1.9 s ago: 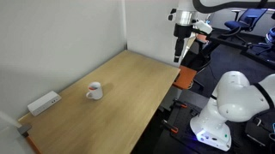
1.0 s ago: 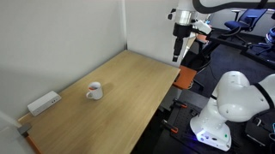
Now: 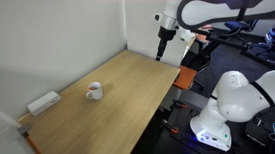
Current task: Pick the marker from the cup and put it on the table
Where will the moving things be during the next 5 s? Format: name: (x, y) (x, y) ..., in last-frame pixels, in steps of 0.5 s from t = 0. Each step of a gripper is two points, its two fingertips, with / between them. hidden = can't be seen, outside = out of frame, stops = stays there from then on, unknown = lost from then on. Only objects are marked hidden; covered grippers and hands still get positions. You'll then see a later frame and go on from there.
gripper: (159, 51)/(157, 60) (150, 51)/(150, 60) (142, 55)/(145, 64) (137, 59)/(142, 67) (133, 62)/(140, 70) (125, 64)/(134, 72) (117, 65)/(129, 72) (114, 68)/(128, 73) (114, 68)/(128, 73) (107, 65)/(120, 72) (104, 68)/(116, 76)

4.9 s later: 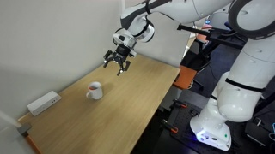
gripper: (105, 68)/(117, 75) (102, 68)/(113, 76) (99, 68)/(109, 77) (95, 73)/(104, 80) (92, 74)/(101, 81) (91, 76)/(99, 82) (93, 78)/(97, 82) (94, 79)/(98, 83) (95, 83)/(98, 86) (93, 85)/(97, 88) (91, 86)/(95, 89)

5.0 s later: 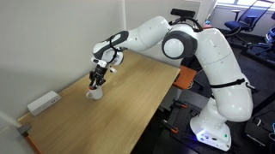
gray marker with orange cap: (94, 90) (94, 90) (94, 90) (94, 90) (93, 90) (93, 90) (93, 90) (93, 90) (92, 89) (90, 86) (87, 82)
gripper: (91, 86)/(95, 89) (90, 85)/(94, 88) (90, 85)/(93, 88) (90, 86)/(94, 88) (91, 86)/(93, 88) (91, 85)/(94, 88) (90, 86)/(93, 89) (90, 87)/(91, 88) (89, 86)/(90, 87) (87, 84)/(88, 85) (84, 79)/(85, 80)

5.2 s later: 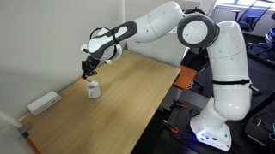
gray marker with orange cap: (86, 80) (88, 70) (98, 62) (104, 60) (103, 55) (101, 50) (107, 55) (111, 59) (113, 61) (114, 64) (115, 66)
gripper: (84, 77)/(85, 78) (87, 67)/(88, 68) (97, 59)/(98, 61) (106, 57)/(107, 59) (103, 51)/(104, 53) (101, 47)/(103, 48) (110, 51)/(111, 52) (112, 55)/(113, 56) (114, 58)/(116, 59) (115, 59)/(116, 60) (116, 61)/(117, 62)

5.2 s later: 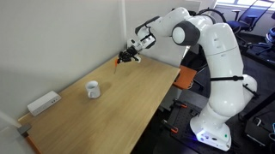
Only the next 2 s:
gray marker with orange cap: (116, 66) (117, 70) (119, 80) stops
gripper: (117, 62)/(117, 63) (118, 65)/(118, 66) (116, 64)/(120, 67) (111, 60)/(117, 66) (109, 59)/(115, 65)

